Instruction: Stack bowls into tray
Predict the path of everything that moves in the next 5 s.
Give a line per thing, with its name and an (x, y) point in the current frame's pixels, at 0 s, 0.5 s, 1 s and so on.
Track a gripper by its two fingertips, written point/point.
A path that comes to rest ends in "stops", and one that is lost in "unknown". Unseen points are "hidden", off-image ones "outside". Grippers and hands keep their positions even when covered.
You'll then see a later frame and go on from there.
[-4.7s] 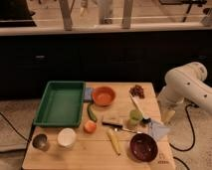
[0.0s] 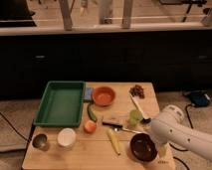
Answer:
dark purple bowl: (144, 148) (144, 148) (144, 148) (144, 148) (144, 148) (142, 143) (140, 138) (138, 132) (136, 127) (134, 121) (131, 116)
robot's right gripper: (160, 157)/(145, 133) (160, 158)/(145, 134) (165, 159)/(148, 134) (167, 166)/(146, 142) (161, 167)/(144, 149) (152, 159)/(149, 155) (152, 153)/(150, 151) (153, 147)/(152, 145) (152, 141)/(151, 140) (148, 135)/(147, 134) (142, 128)/(141, 127)

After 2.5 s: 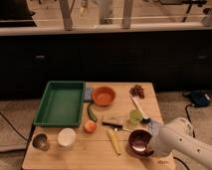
dark purple bowl: (142, 143) (140, 138) (138, 132) (136, 127) (134, 121) (131, 116) (130, 112) (129, 109) (127, 107) (126, 105) (125, 102)
robot's right gripper: (152, 159)/(149, 155) (152, 153)/(150, 151) (153, 147)/(152, 145) (152, 141)/(151, 140) (148, 135)/(147, 134) (142, 128)/(141, 127) (139, 123)/(138, 122) (138, 117)/(137, 116) (139, 113)/(138, 112) (140, 111)/(139, 110) (140, 108)/(139, 107)

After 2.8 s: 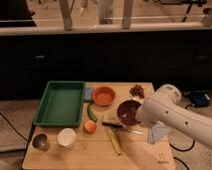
dark purple bowl: (130, 113) (129, 110) (128, 108) (127, 106) (125, 103) (124, 101) (123, 98) (122, 96) (121, 93) (119, 91) (118, 89)
robot's right gripper: (139, 126)/(138, 124) (139, 120)/(137, 119) (138, 115)/(137, 114) (140, 112)/(139, 111) (140, 109)/(139, 108) (140, 106)/(139, 105) (138, 104)/(137, 103) (136, 102)/(135, 101) (133, 101)/(132, 100) (130, 100)/(129, 99) (126, 99)/(125, 98)

